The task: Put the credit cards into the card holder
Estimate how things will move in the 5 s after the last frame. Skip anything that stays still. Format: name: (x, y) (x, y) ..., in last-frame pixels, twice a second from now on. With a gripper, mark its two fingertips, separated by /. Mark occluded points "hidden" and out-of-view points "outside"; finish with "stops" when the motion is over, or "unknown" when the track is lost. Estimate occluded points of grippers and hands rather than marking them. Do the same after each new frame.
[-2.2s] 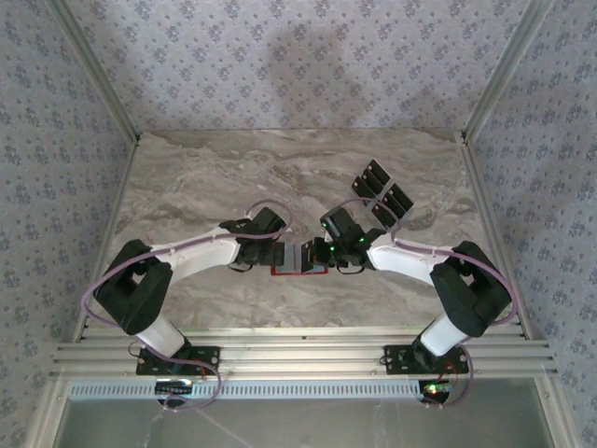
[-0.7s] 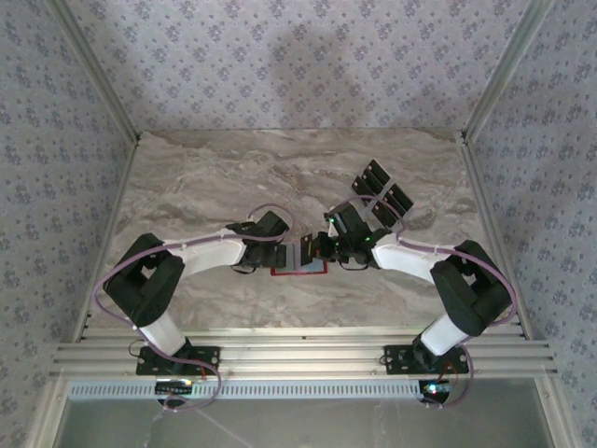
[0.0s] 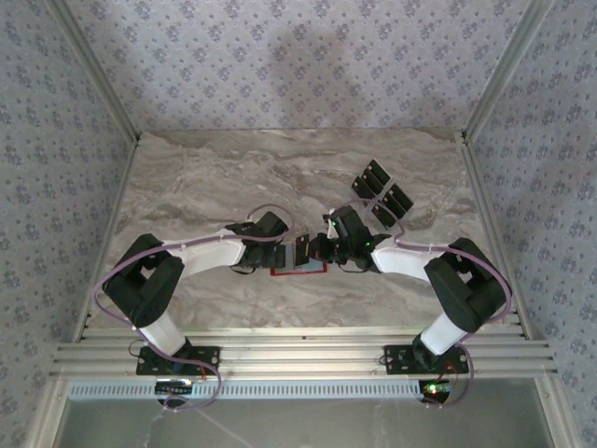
black credit card: (302, 250) (306, 251) (304, 249) (302, 251) (302, 254) (301, 257) (298, 256) (295, 256) stops
robot's left gripper: (243, 258)/(275, 258) (243, 258)/(275, 258) (243, 258)/(275, 258) (243, 258)/(275, 258) (243, 258)/(275, 258) (243, 258)/(275, 258) (243, 258)/(275, 258) (238, 255)/(270, 256) (223, 259)/(256, 258) (229, 260)/(261, 258) (230, 259)/(263, 258)
robot's right gripper: (308, 251)/(308, 251) (312, 252)/(312, 253) (309, 251)/(310, 251) (307, 252)/(308, 252) (310, 259)/(310, 259) (309, 260)/(309, 260) (306, 259)/(306, 259) (303, 258)/(304, 258) (303, 259)/(303, 259) (299, 258)/(299, 258) (296, 254)/(305, 257)

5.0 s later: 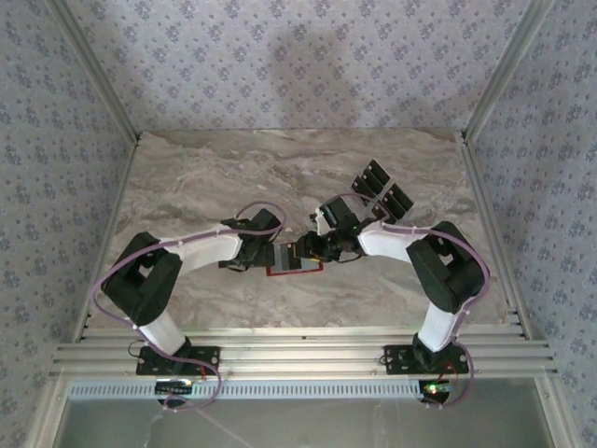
black credit card: (291, 256) (291, 256) (291, 256) (289, 256) (287, 256) (286, 256) (286, 256) (282, 257) (278, 258) (281, 258) (285, 259)
robot's right gripper: (296, 254)/(306, 256) (302, 250)/(305, 250) (303, 257)/(306, 256) (296, 255)/(298, 255) (289, 254)/(291, 254) (293, 248)/(295, 248) (296, 252)/(297, 252) (291, 255)/(293, 255) (287, 255)/(289, 255) (299, 254)/(301, 254) (298, 256)/(300, 256)

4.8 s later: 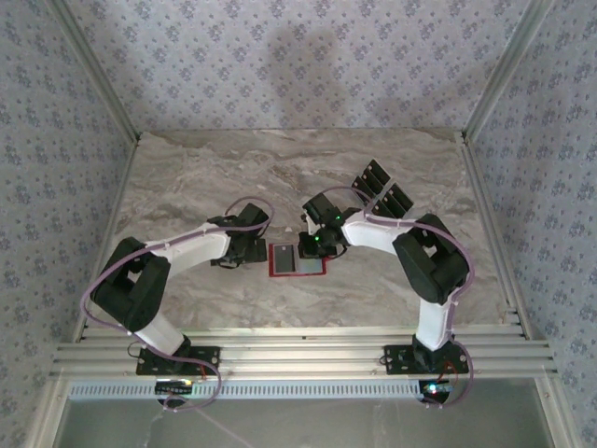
robot's left gripper: (223, 257)/(255, 253) (227, 258)/(259, 254) (230, 262)/(262, 259) (231, 262)/(263, 260) (228, 262)/(260, 259) (229, 251)/(262, 246) (236, 255)/(269, 251) (243, 259)/(276, 257) (261, 265)/(293, 266) (266, 263)/(298, 263) (268, 262)/(300, 263)
robot's right gripper: (302, 255)/(304, 255) (295, 257)/(297, 257) (295, 265)/(297, 265) (293, 265)/(294, 265) (295, 253)/(304, 253) (302, 242)/(315, 241) (301, 249)/(314, 248) (292, 251)/(305, 250) stops

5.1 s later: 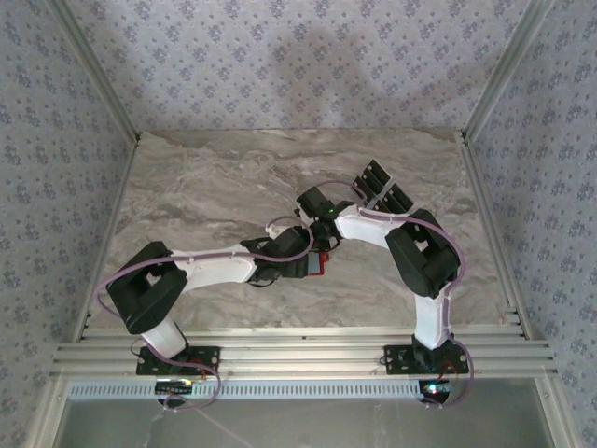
red card holder: (296, 259) (293, 260) (292, 260) (292, 260) (292, 260) (292, 259) (286, 261) stops
robot's left gripper: (267, 262)/(299, 263) (263, 266)/(295, 267) (262, 267)/(294, 267) (262, 266)/(294, 267) (260, 258)/(293, 258) (236, 255)/(269, 251) (236, 263)/(268, 259) (235, 264)/(267, 261) (224, 269)/(256, 263) stops
robot's right gripper: (290, 250)/(303, 250) (294, 248)/(307, 248) (298, 254)/(311, 257) (297, 254)/(310, 258) (293, 251)/(305, 257) (289, 250)/(300, 256) (281, 250)/(293, 255) (279, 250)/(291, 256) (284, 247)/(298, 251) (297, 269)/(309, 272) (296, 270)/(307, 273)

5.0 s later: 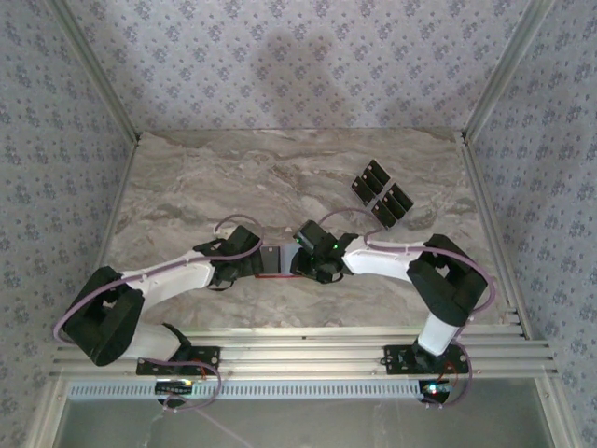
robot's left gripper: (220, 267)/(252, 261) (221, 268)/(253, 262) (221, 268)/(253, 262) (220, 266)/(252, 260) (212, 258)/(244, 248) (210, 258)/(242, 248) (222, 237)/(255, 226) (244, 186)/(274, 166) (249, 175)/(276, 149) (264, 169)/(291, 141) (272, 171)/(298, 144)
robot's right gripper: (296, 270)/(307, 273) (295, 268)/(305, 272) (293, 265)/(301, 268) (295, 265)/(297, 265) (259, 250)/(270, 252) (257, 258)/(268, 260) (279, 219)/(291, 222) (364, 200)/(377, 201) (377, 212)/(389, 210) (381, 207)/(392, 205) (382, 210)/(387, 209)

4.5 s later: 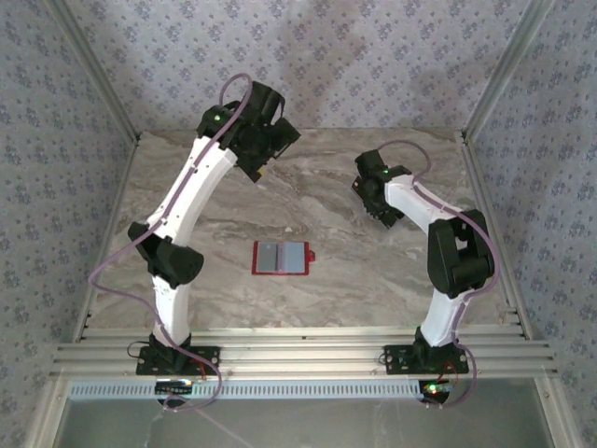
black credit card: (363, 189) hidden hidden hidden hidden hidden (337, 215) (291, 245) (289, 251) stops
robot's left gripper: (264, 170)/(290, 142) (272, 171)/(298, 144) (279, 168)/(303, 140) (287, 168)/(311, 138) (284, 177)/(310, 151) (241, 222)/(265, 198) (226, 250)/(254, 234) (223, 252)/(253, 242) (227, 258)/(258, 254) stops
robot's right gripper: (381, 207)/(392, 205) (382, 210)/(388, 209) (382, 209)/(383, 209) (379, 208)/(380, 208) (378, 201)/(378, 201) (375, 194)/(376, 194) (341, 208)/(341, 208) (296, 240)/(296, 240) (293, 248)/(293, 248) stops

